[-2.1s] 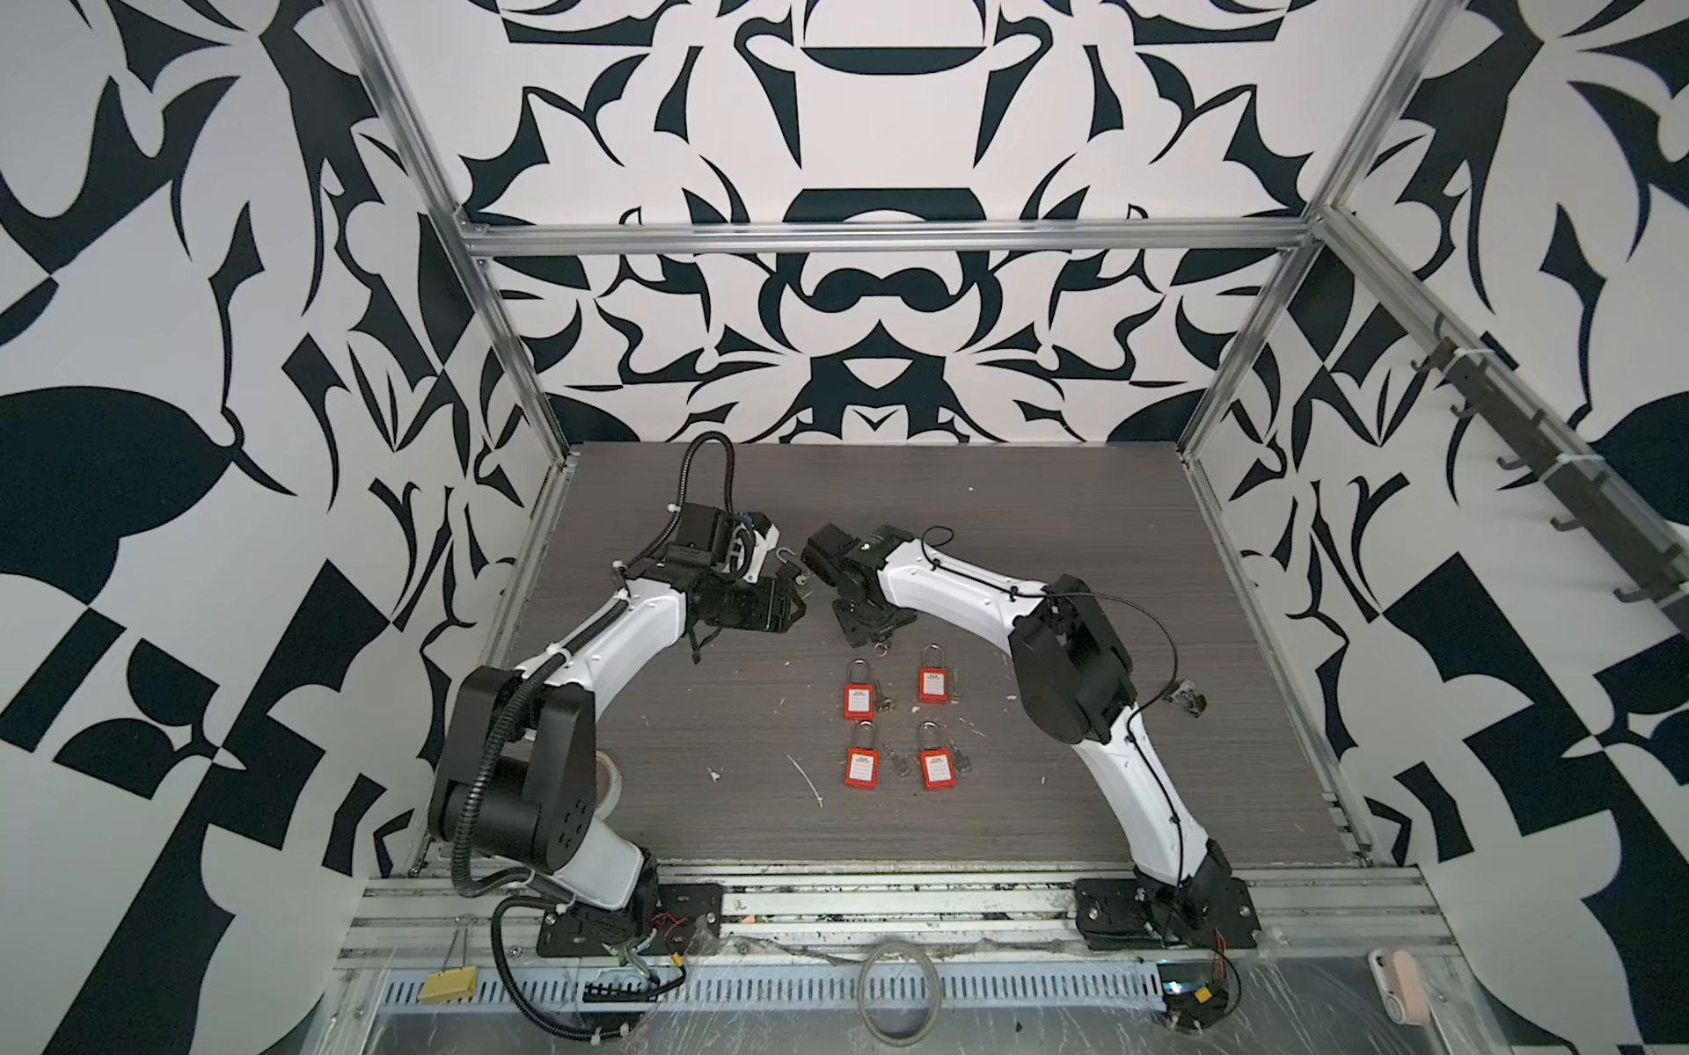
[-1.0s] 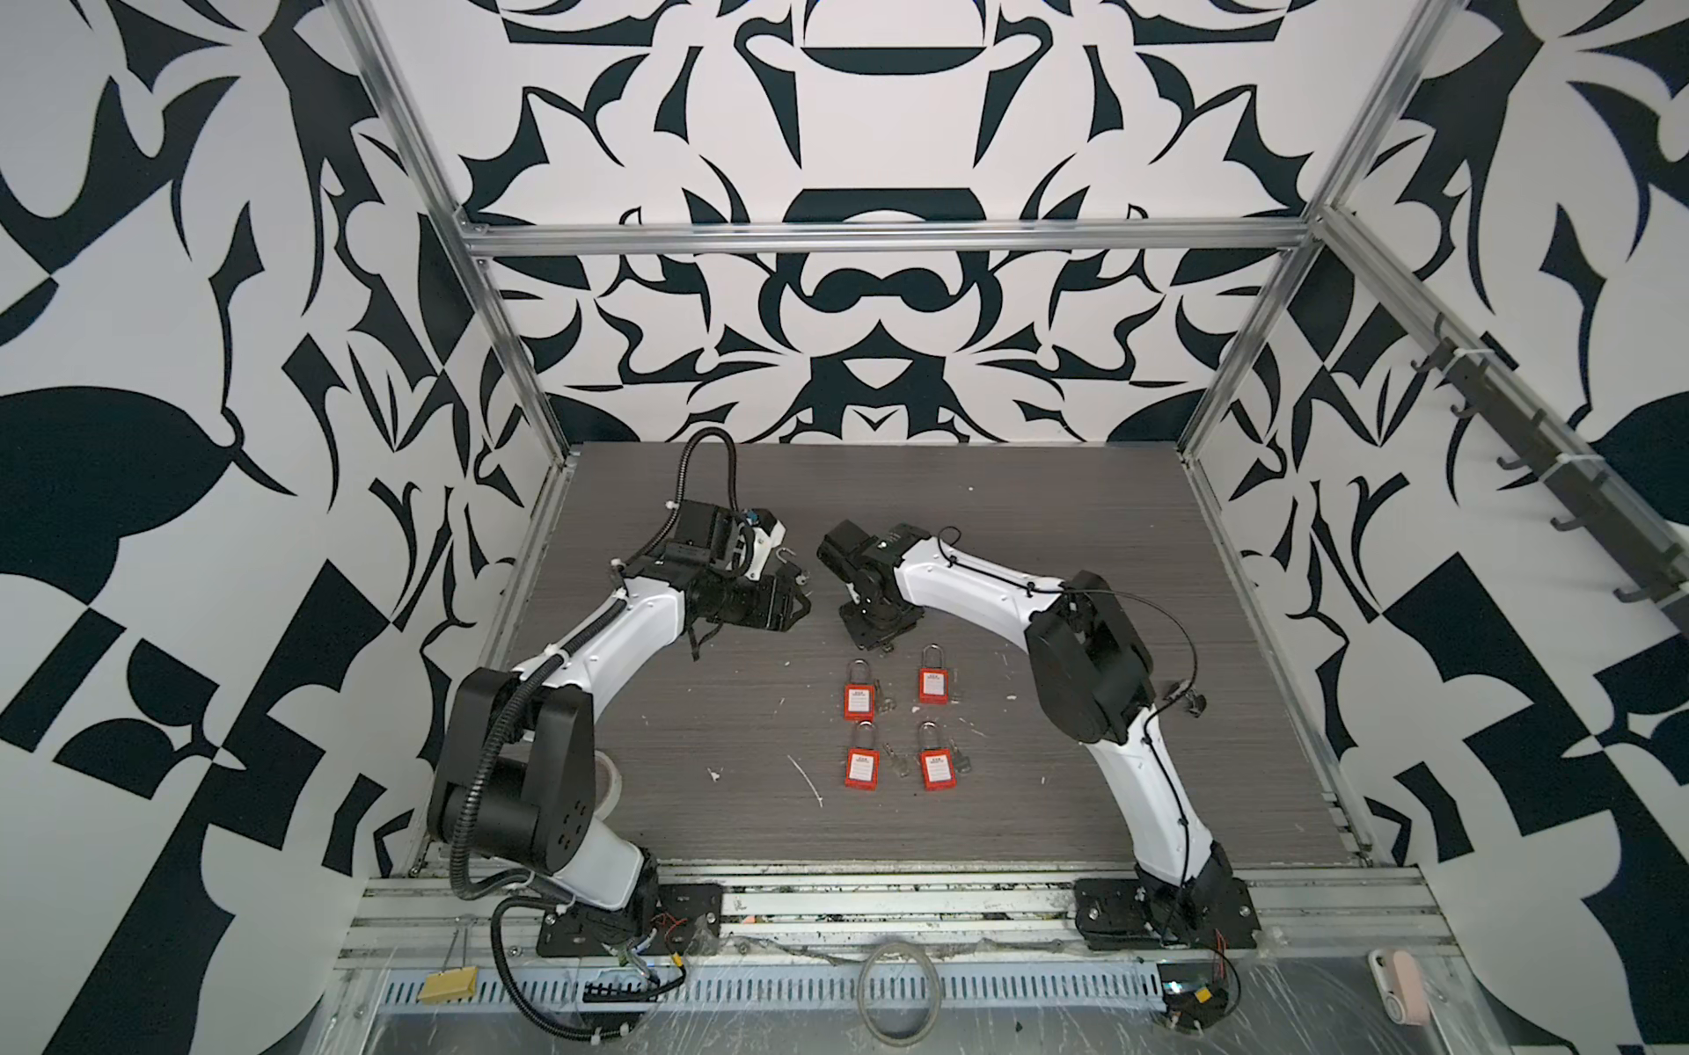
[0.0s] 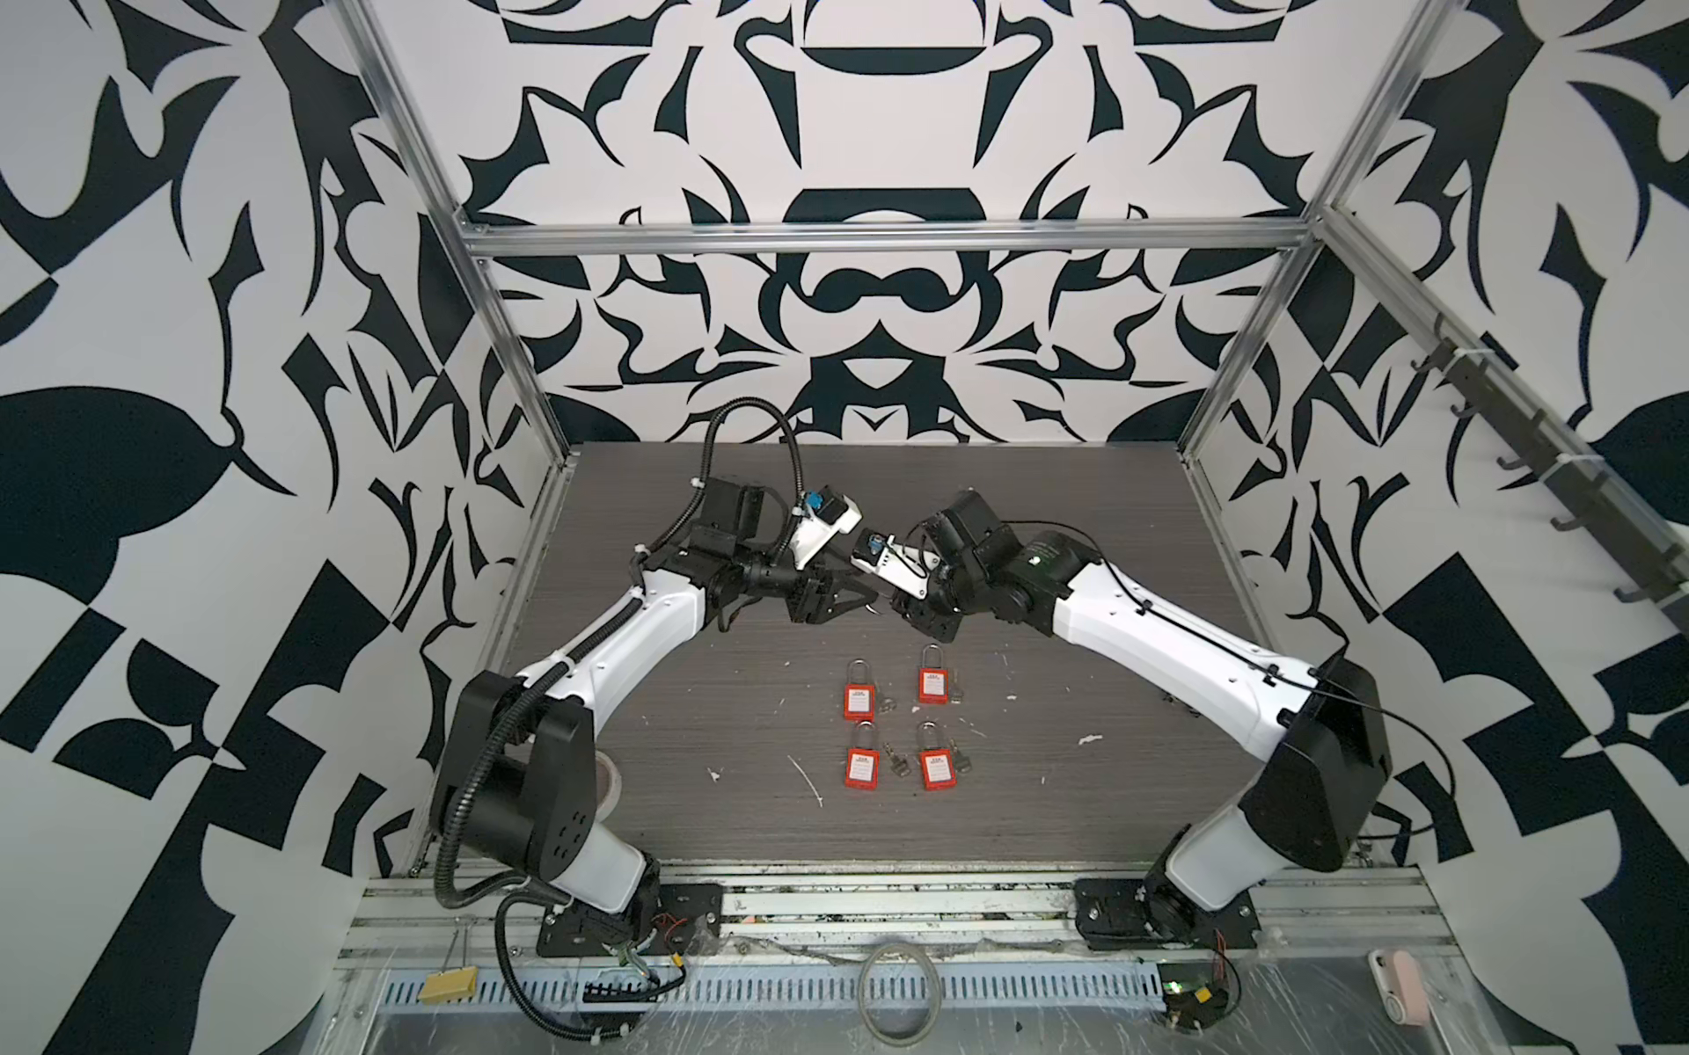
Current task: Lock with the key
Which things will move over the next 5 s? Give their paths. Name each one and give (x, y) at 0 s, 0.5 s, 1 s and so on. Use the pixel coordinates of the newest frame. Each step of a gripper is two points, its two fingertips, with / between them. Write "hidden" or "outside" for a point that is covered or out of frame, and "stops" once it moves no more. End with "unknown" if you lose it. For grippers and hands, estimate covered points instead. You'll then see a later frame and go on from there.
small black padlock: (889, 596) (889, 593) (889, 591) (888, 594) (888, 600) (889, 600) (891, 606) (895, 620) (899, 632) stops
robot's left gripper: (862, 569)/(874, 594) (866, 579)/(875, 597) (871, 593)/(874, 600) (875, 590)/(877, 593) (879, 590)/(880, 592) (879, 595)/(879, 597) (884, 609)/(885, 611) (890, 615)/(890, 618) (894, 627)/(894, 629) (904, 635)/(904, 638) (903, 637)/(903, 640)
robot's right gripper: (899, 605)/(908, 585) (899, 602)/(907, 582) (899, 595)/(908, 574) (896, 598)/(905, 578) (894, 634)/(910, 584) (913, 641)/(927, 593) (910, 638)/(919, 603) (907, 639)/(911, 619) (912, 650)/(913, 640) stops

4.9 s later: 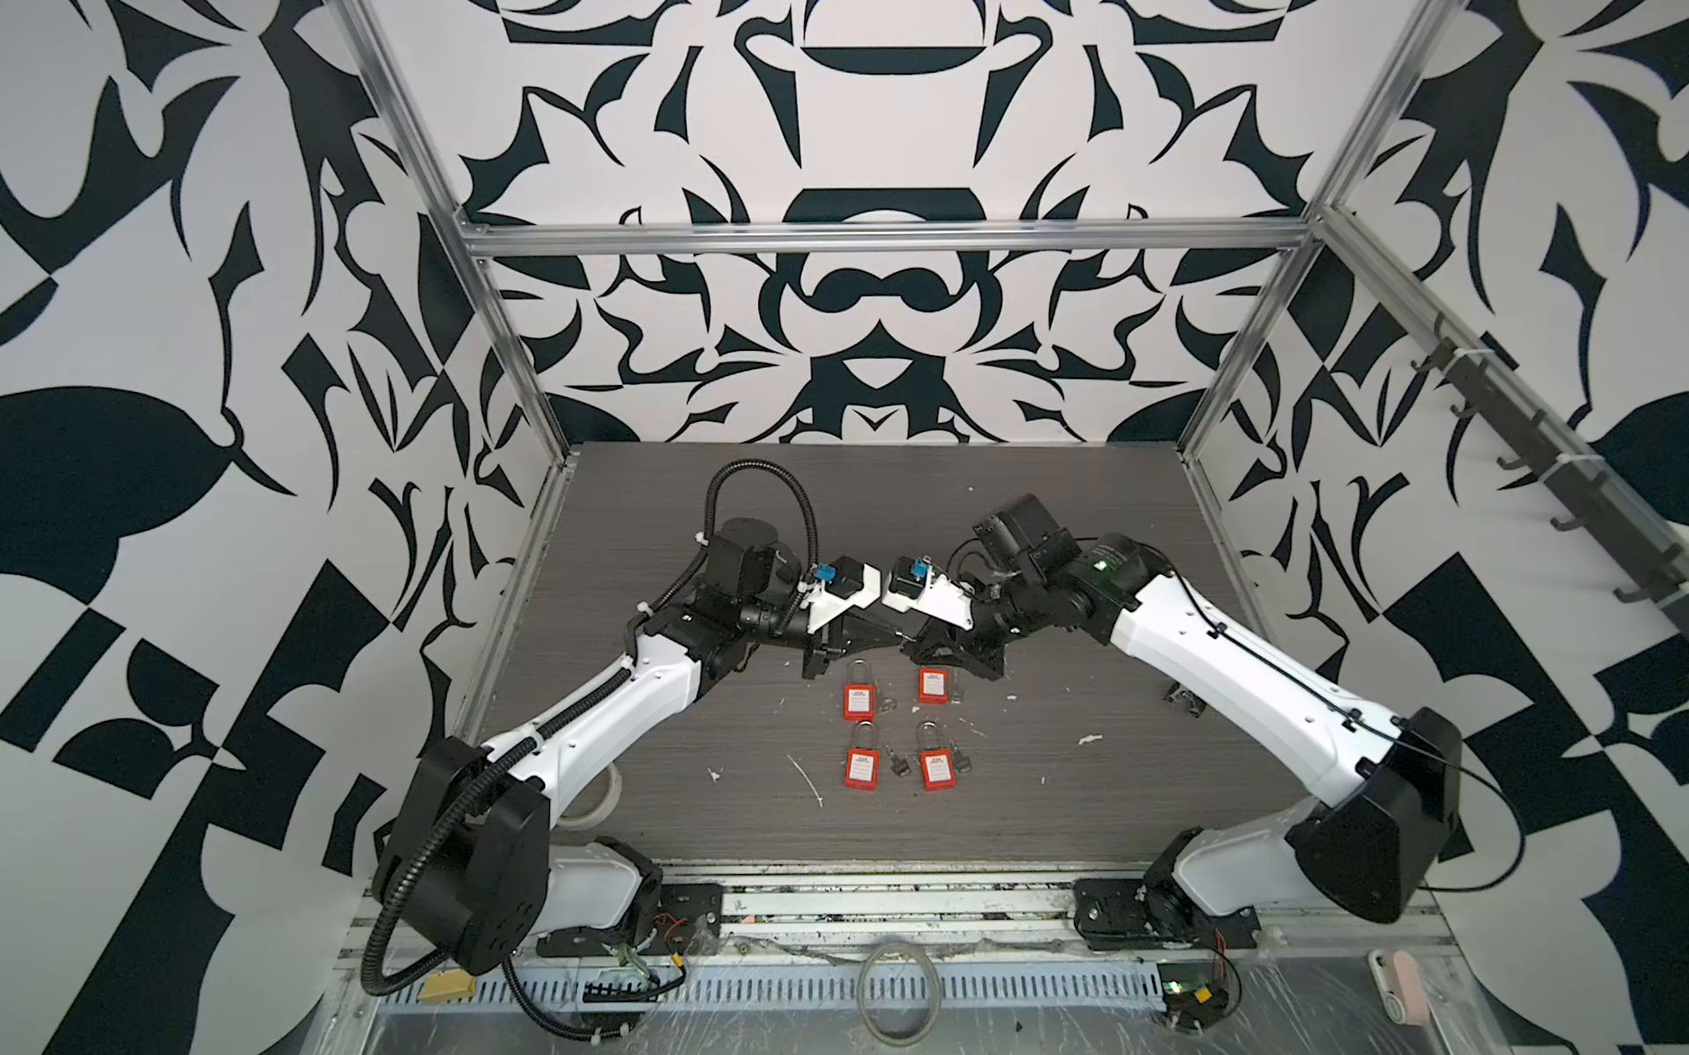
robot's right gripper: (912, 659)/(913, 649) (910, 659)/(911, 650) (911, 668)/(912, 659) (910, 666)/(912, 658) (911, 660)/(912, 651) (917, 656)/(919, 647) (913, 661)/(914, 652) (912, 643)/(916, 614) (934, 651)/(937, 634) stops

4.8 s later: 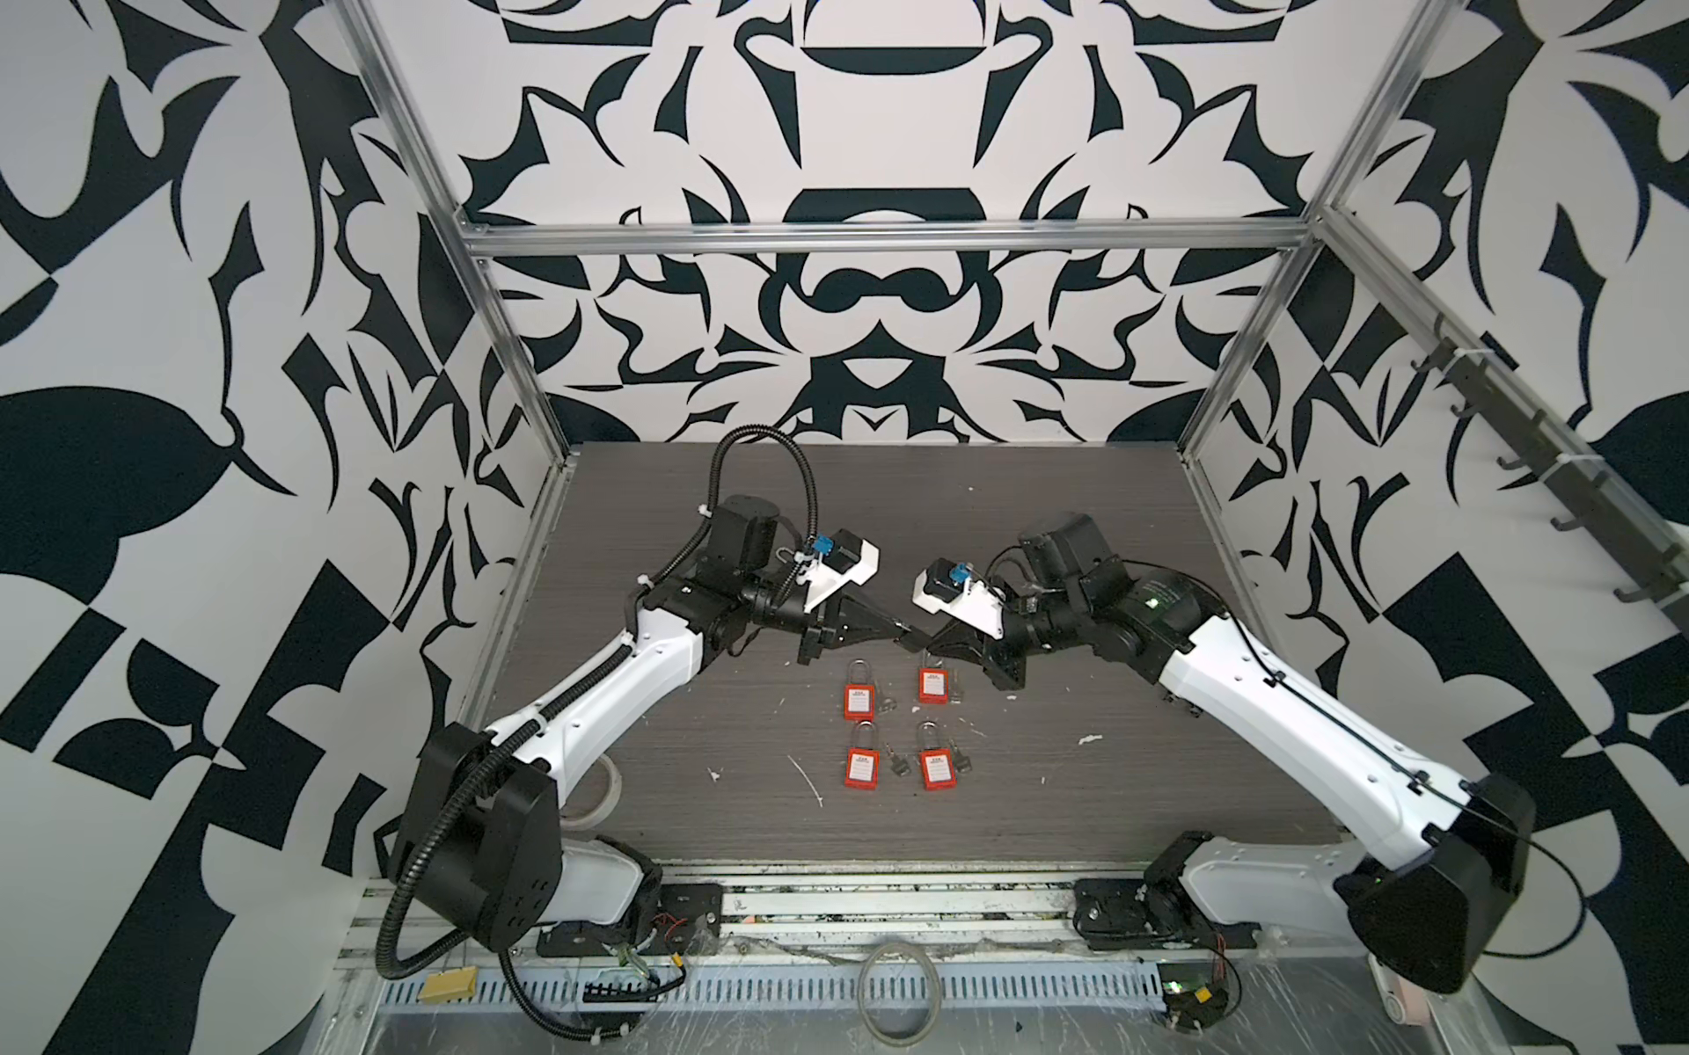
small black padlock: (911, 638) (902, 605) (885, 606) (861, 639) (857, 644) (859, 636) stops
robot's left gripper: (901, 627)/(900, 630) (892, 585)/(892, 588) (876, 600)/(876, 602) (862, 626)/(862, 627) (860, 635)/(860, 637) (864, 611)/(866, 620) (858, 554)/(875, 599) (783, 495)/(828, 521) (767, 500)/(814, 509) (739, 516)/(785, 518) (742, 524)/(786, 532)
robot's right gripper: (931, 649)/(931, 647) (959, 669)/(959, 668) (987, 645)/(987, 644) (975, 638)/(976, 637) (947, 642)/(947, 641) (911, 648)/(912, 648) (902, 637)/(902, 637) (890, 627)/(891, 627) (885, 622)/(915, 613) (889, 619)/(912, 606) (905, 659)/(918, 648)

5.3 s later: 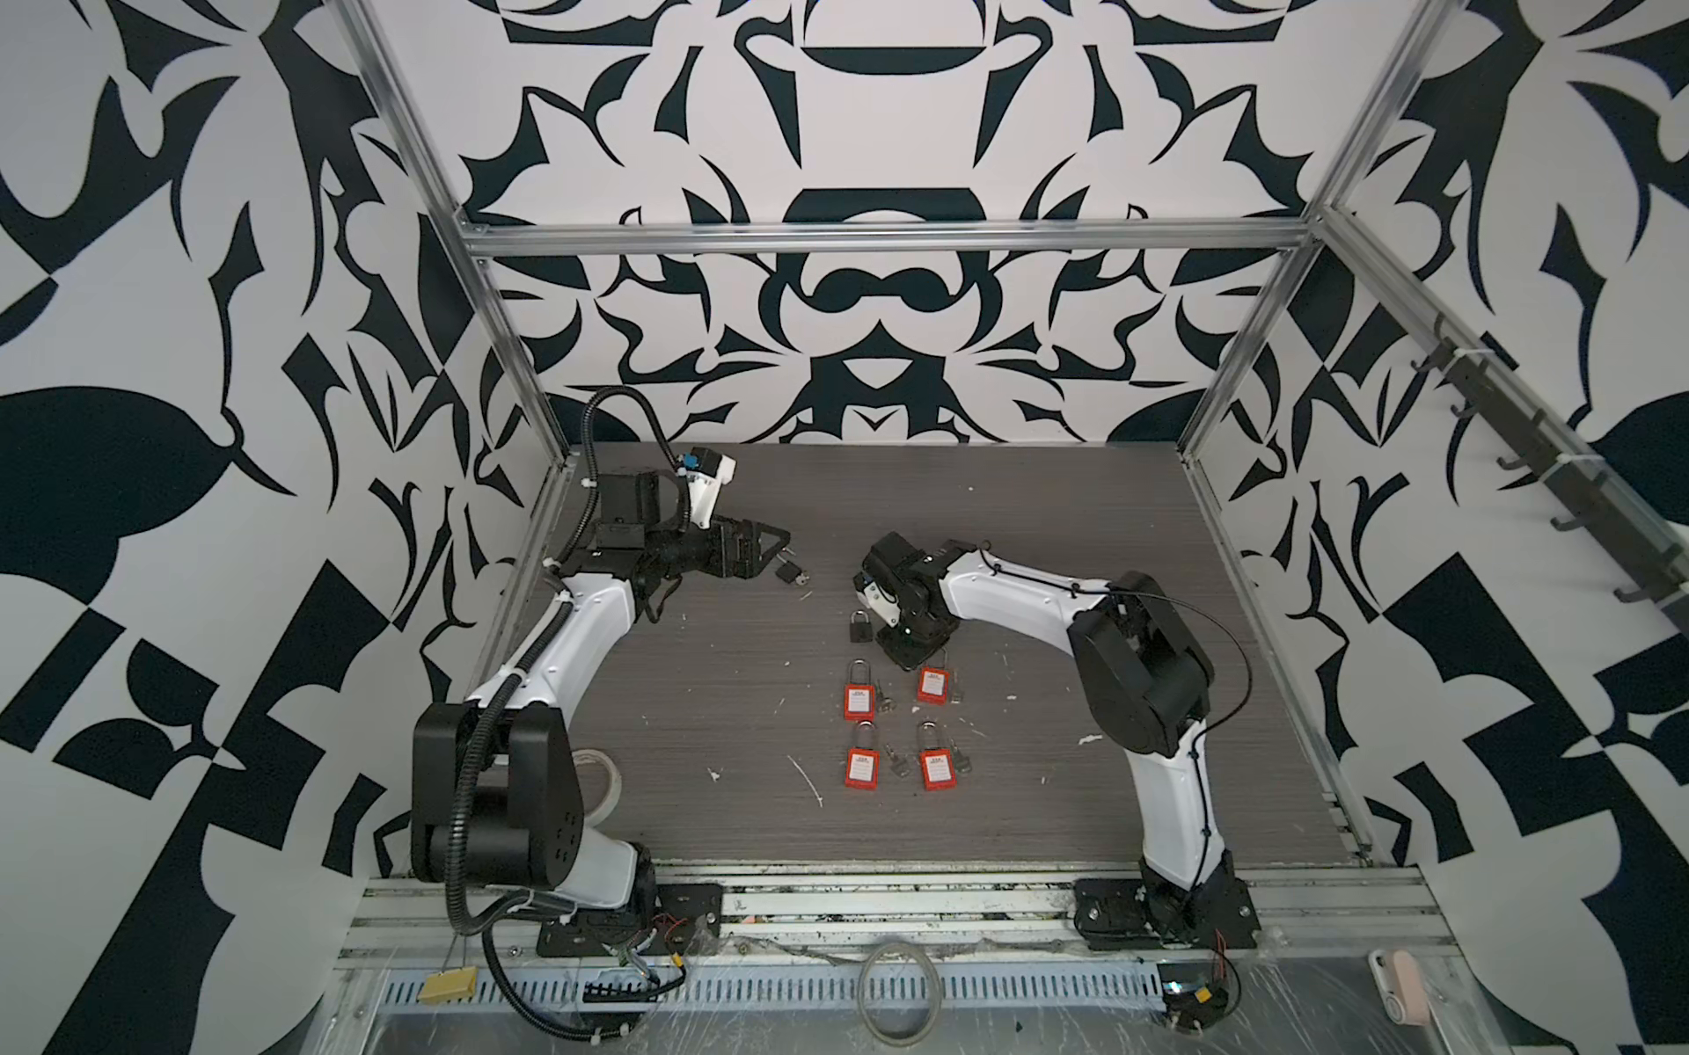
small black padlock: (792, 572) (792, 572) (792, 572) (792, 572) (792, 572) hidden hidden (847, 543) (862, 558) (875, 587) (878, 595)
robot's left gripper: (742, 526)/(786, 535) (741, 525)/(786, 537) (726, 526)/(776, 535) (683, 501)/(743, 494) (684, 520)/(743, 508) (684, 515)/(743, 502) (682, 509)/(743, 499) (733, 522)/(773, 537) (827, 534)/(839, 580) (853, 545)/(856, 584) (861, 565)/(862, 587)
robot's right gripper: (904, 659)/(914, 650) (884, 648)/(889, 644) (864, 624)/(883, 604) (807, 583)/(831, 558) (781, 585)/(808, 560) (781, 575)/(794, 564) (793, 585)/(803, 571) (837, 558)/(843, 539) (869, 582)/(872, 561) (882, 609)/(883, 589) (882, 613)/(883, 593)

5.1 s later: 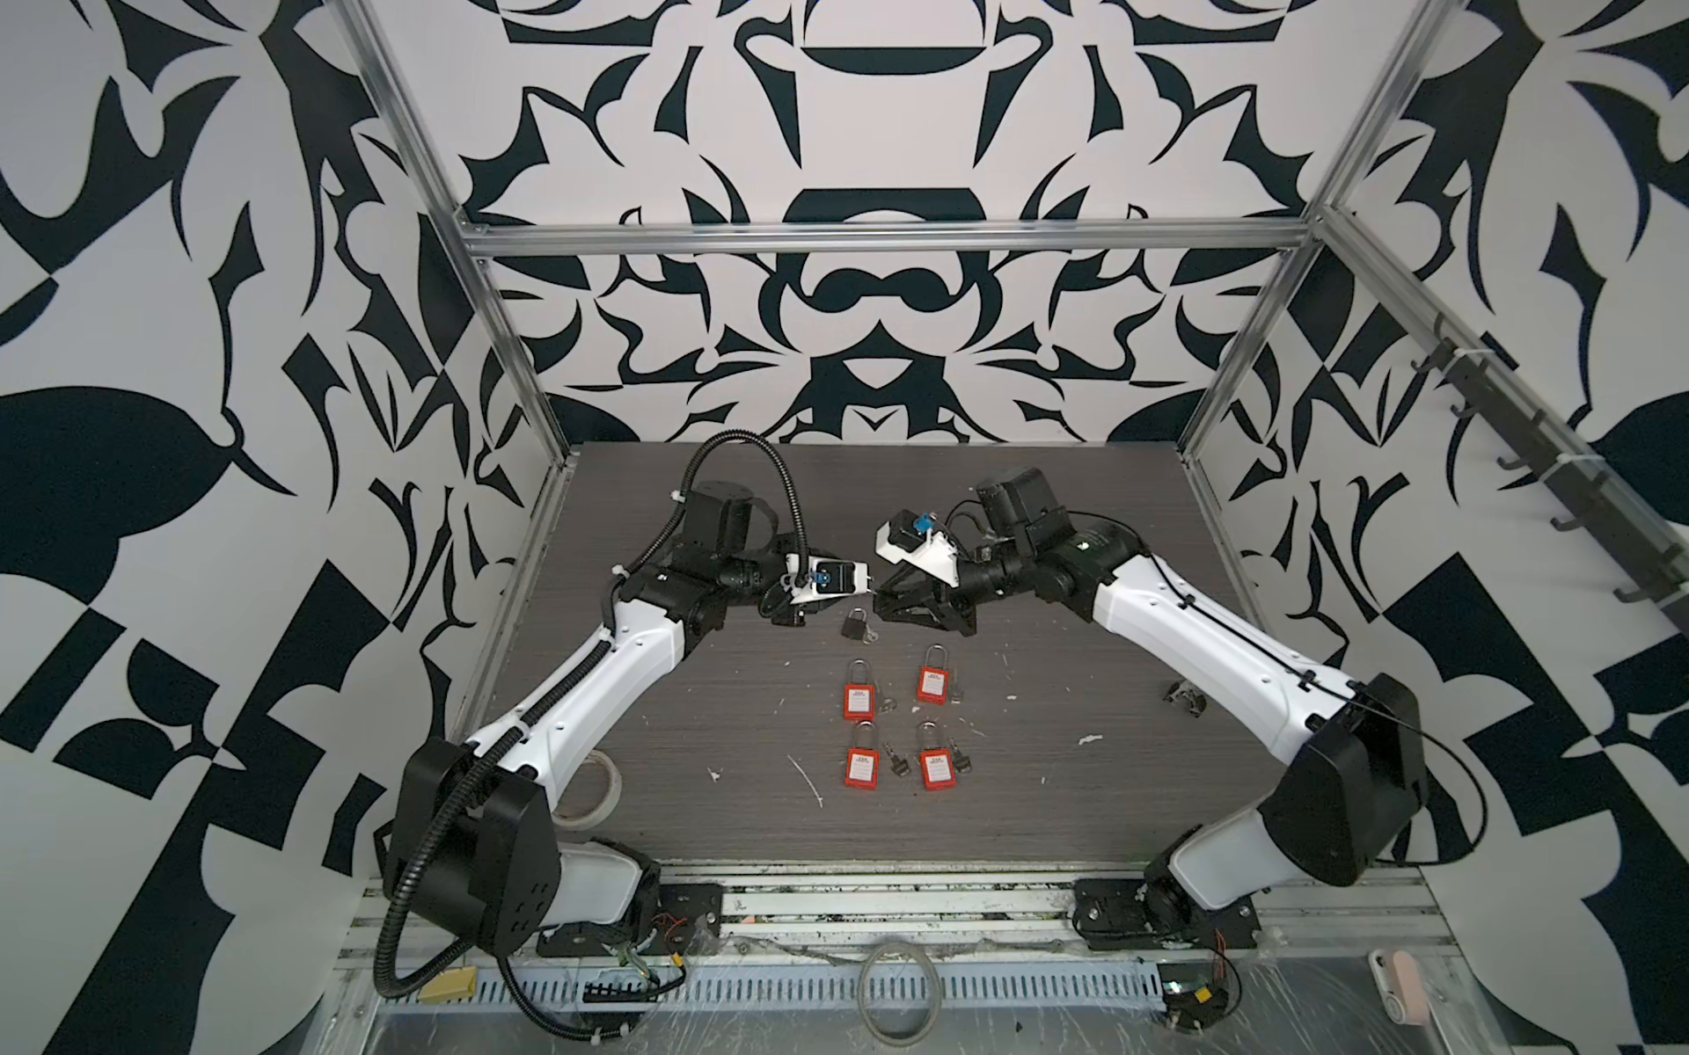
small black padlock: (879, 596) (879, 604) (890, 599) (893, 607) (896, 608) (897, 609) (900, 613) stops
robot's left gripper: (863, 570)/(863, 589) (863, 594)/(863, 599) (874, 604)/(874, 608) (877, 608)/(877, 611) (881, 612)/(881, 615) (885, 613)/(885, 617) (885, 614)/(885, 617) (897, 625)/(897, 628) stops
robot's right gripper: (882, 615)/(883, 594) (884, 621)/(885, 600) (916, 612)/(919, 578) (918, 613)/(921, 584) (908, 623)/(910, 594) (901, 622)/(902, 608) (906, 622)/(907, 614) stops

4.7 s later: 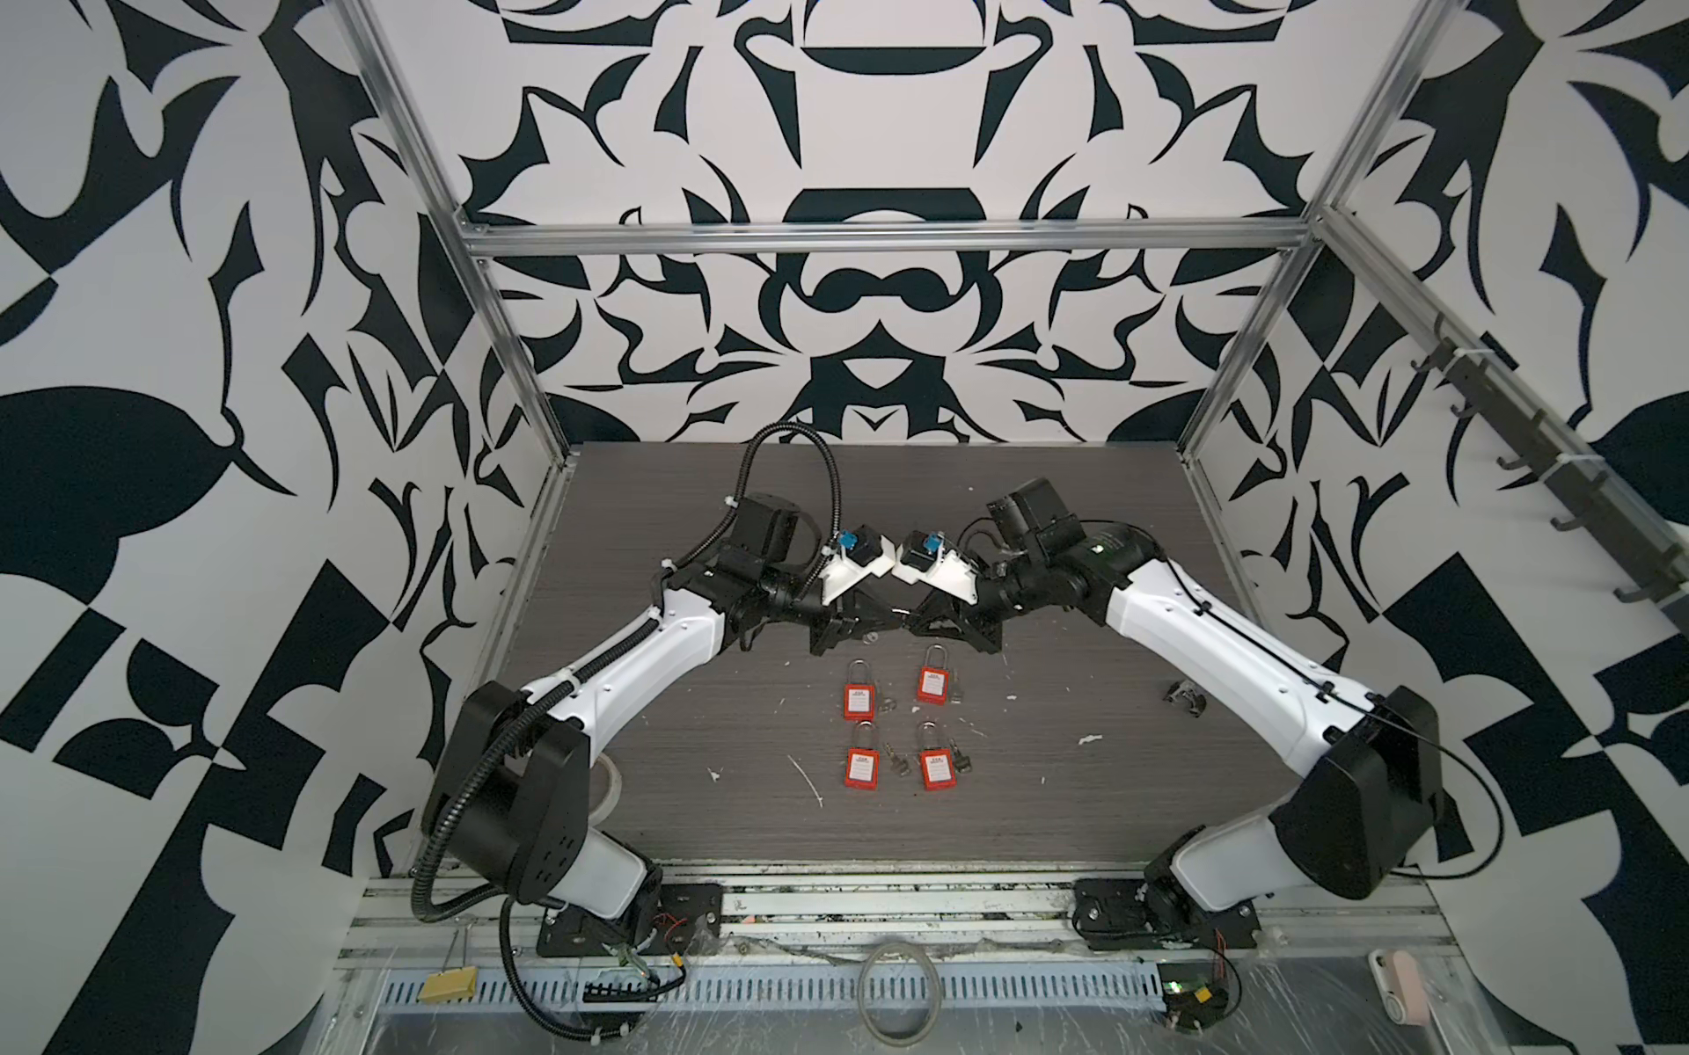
robot's left gripper: (906, 623)/(907, 626) (908, 624)/(908, 627) (911, 642)/(911, 646) (911, 635)/(911, 639) (893, 619)/(893, 645) (876, 618)/(877, 638) (876, 615)/(877, 640) (869, 606)/(871, 634) (876, 600)/(878, 626) (884, 613)/(884, 620) (886, 618)/(886, 623)

